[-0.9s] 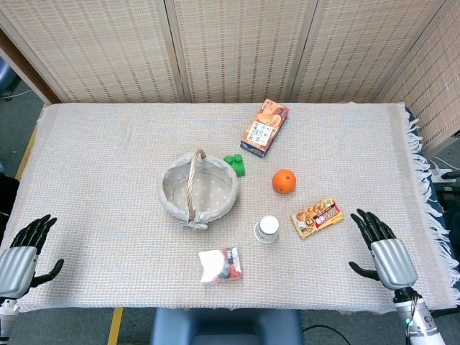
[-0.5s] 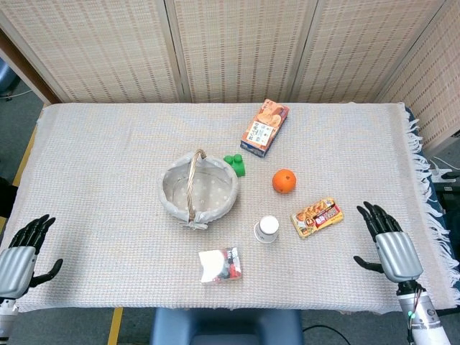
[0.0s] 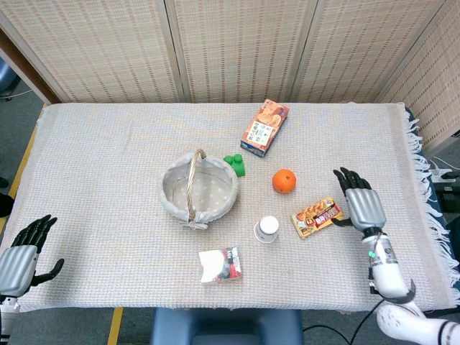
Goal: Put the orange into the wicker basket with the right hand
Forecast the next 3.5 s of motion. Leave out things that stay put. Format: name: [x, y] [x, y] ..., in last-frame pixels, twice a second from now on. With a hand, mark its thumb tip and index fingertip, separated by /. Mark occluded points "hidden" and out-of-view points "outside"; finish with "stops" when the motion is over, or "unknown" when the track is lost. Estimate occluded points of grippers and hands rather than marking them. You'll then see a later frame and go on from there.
orange: [284, 181] [284, 181] [281, 183] [263, 177] [230, 180] [212, 193] [203, 190] [197, 188]
right robot hand: [332, 220]/[334, 170] [293, 207]/[295, 162] [273, 197]/[275, 157] [255, 188]/[259, 151] [223, 193]/[222, 156] [219, 211]/[214, 169] [261, 218]/[255, 170] [287, 223]/[280, 171]

